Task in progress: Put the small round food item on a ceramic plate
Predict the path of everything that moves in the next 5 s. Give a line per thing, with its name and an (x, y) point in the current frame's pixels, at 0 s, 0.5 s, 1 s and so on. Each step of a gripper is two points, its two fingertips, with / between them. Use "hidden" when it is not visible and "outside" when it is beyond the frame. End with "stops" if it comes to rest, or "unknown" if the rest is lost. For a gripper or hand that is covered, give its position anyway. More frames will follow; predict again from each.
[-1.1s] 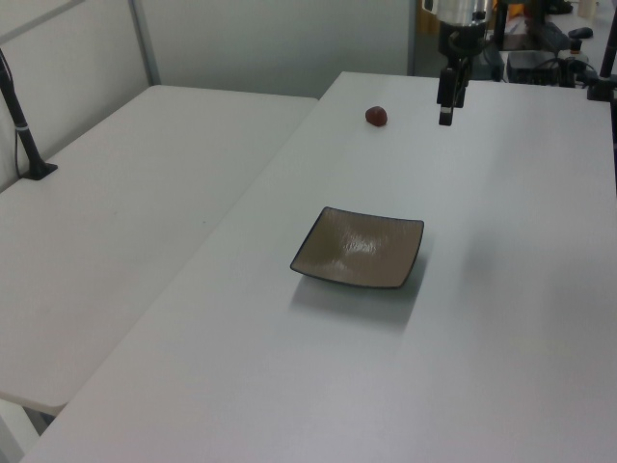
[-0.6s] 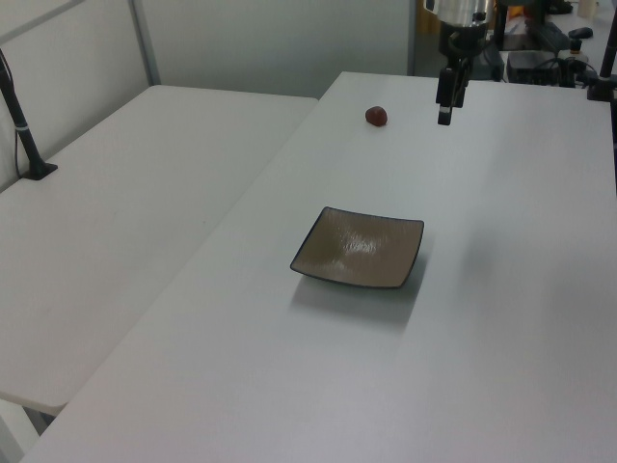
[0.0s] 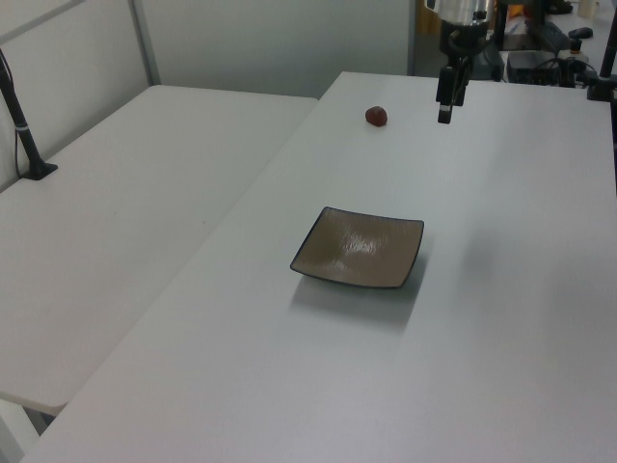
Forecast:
small round reddish-brown food item: (376, 116) (376, 116) (376, 116) (376, 116) (376, 116) (376, 116) (376, 116) (376, 116) (376, 111) (377, 99) (379, 95)
gripper: (457, 106)/(445, 122) (444, 88)/(429, 103) (431, 81)/(411, 95) (408, 86)/(385, 98) (398, 80)/(373, 89) (396, 87)/(371, 95) (396, 106)/(371, 113) (392, 116)/(371, 121) (381, 116)/(377, 117) (381, 105)/(378, 106) (384, 96)/(381, 97)

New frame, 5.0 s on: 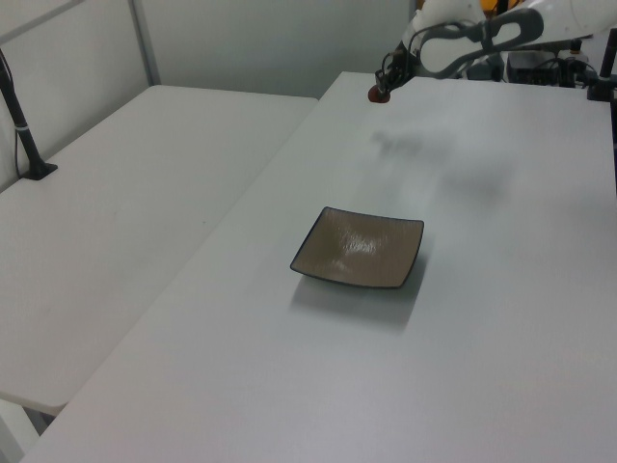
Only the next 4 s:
small round reddish-brown food item: (379, 94) (375, 120) (372, 158) (377, 196) (375, 227) (374, 254) stops
gripper: (384, 95)/(381, 96) (380, 117)/(378, 118) (375, 162)/(373, 163) (382, 198)/(380, 201) (385, 212)/(377, 227) (387, 206)/(376, 226) (407, 196)/(397, 217) (456, 133)/(447, 154) (475, 96)/(462, 113)

